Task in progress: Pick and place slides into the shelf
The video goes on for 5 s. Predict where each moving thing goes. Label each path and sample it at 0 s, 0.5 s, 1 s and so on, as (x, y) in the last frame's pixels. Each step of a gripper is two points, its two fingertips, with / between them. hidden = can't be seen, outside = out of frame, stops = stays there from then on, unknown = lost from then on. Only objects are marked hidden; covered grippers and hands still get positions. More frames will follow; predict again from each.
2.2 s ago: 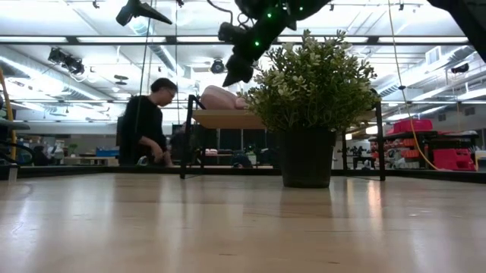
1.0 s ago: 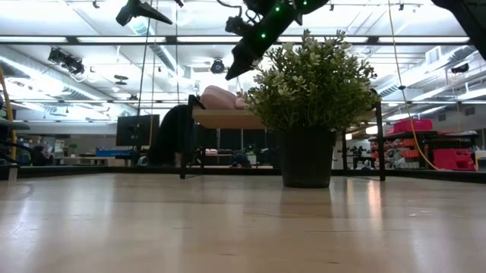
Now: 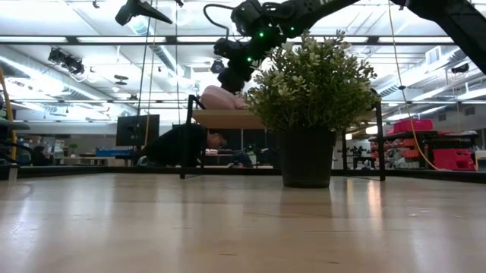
pink slide sandal: (222, 99) (222, 95) (222, 94) (231, 98) (235, 99) (236, 99) (238, 99) (239, 103) (240, 105) (237, 104) (234, 103)
wooden shelf with black frame: (283, 130) (283, 130) (283, 130) (292, 130) (295, 130) (295, 130) (295, 130) (298, 130) stops
black slide sandal: (355, 101) (355, 101) (355, 101) (364, 100) (366, 99) (366, 99) (367, 99) (370, 98) stops
robot's right gripper: (218, 94)/(222, 89) (221, 89)/(222, 88) (224, 85)/(225, 85) (233, 89)/(233, 89) (228, 85)/(228, 84) (240, 87)/(240, 87) (239, 90)/(239, 90) (237, 107)/(237, 107) (238, 112)/(239, 112) (232, 116)/(232, 115) (232, 115)/(232, 115)

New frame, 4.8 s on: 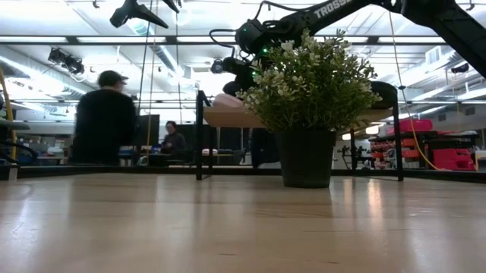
wooden shelf with black frame: (299, 129) (299, 129) (299, 129) (299, 129) (299, 129) (301, 129) (301, 129) (304, 128) (308, 128) (311, 128) (313, 127)
black slide sandal: (371, 96) (371, 96) (371, 96) (371, 96) (371, 96) (373, 96) (374, 96) (377, 96) (381, 95) (386, 95) (388, 95)
robot's right gripper: (231, 116)/(231, 115) (230, 115)/(230, 115) (231, 115)/(231, 114) (230, 116)/(230, 116) (232, 116)/(232, 116) (234, 117)/(235, 117) (232, 115)/(232, 114) (230, 109)/(230, 108) (232, 107)/(233, 106) (232, 108)/(234, 107) (224, 85)/(227, 84)

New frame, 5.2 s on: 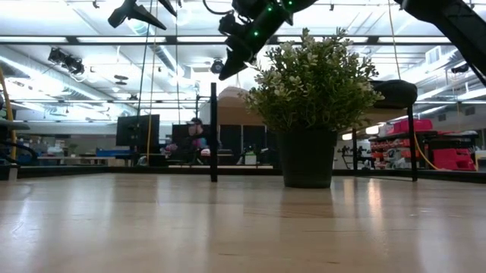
robot's left gripper: (167, 29)/(177, 17) (166, 29)/(177, 17) (166, 30)/(177, 18) (165, 30)/(176, 19) (165, 30)/(176, 19) (155, 26)/(164, 12) (159, 33)/(164, 18) stops
robot's right gripper: (221, 77)/(222, 77) (222, 91)/(222, 91) (222, 107)/(223, 107) (228, 94)/(228, 94) (235, 80)/(235, 81) (242, 80)/(242, 82) (237, 77)/(236, 78) (239, 92)/(237, 93) (238, 94)/(238, 94) (240, 93)/(240, 93) (237, 87)/(237, 87)

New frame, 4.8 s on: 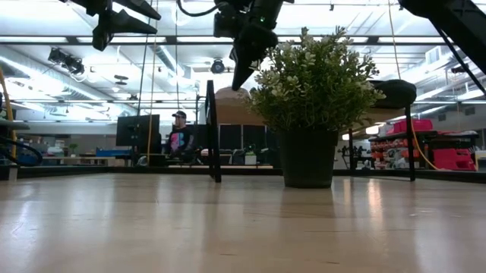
robot's left gripper: (157, 32)/(161, 19) (157, 32)/(161, 19) (158, 33)/(161, 22) (163, 35)/(164, 32) (176, 26)/(176, 26) (162, 43)/(162, 43) (139, 41)/(139, 40) (131, 59)/(131, 59) (130, 75)/(130, 75) (132, 90)/(131, 86) (132, 89)/(132, 86)
robot's right gripper: (236, 87)/(236, 87) (243, 86)/(241, 88) (247, 63)/(246, 66) (291, 34)/(291, 34) (363, 41)/(363, 41) (414, 37)/(414, 37) (425, 40)/(425, 40) (439, 41)/(439, 41) (457, 78)/(457, 78) (446, 101)/(446, 101) (409, 79)/(409, 79)

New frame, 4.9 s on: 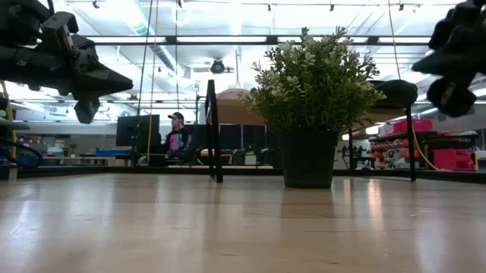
robot's right gripper: (415, 71)/(415, 71) (396, 75)/(396, 75) (398, 71)/(398, 71) (395, 72)/(395, 72) (393, 104)/(392, 105) (391, 128)/(390, 128) stops

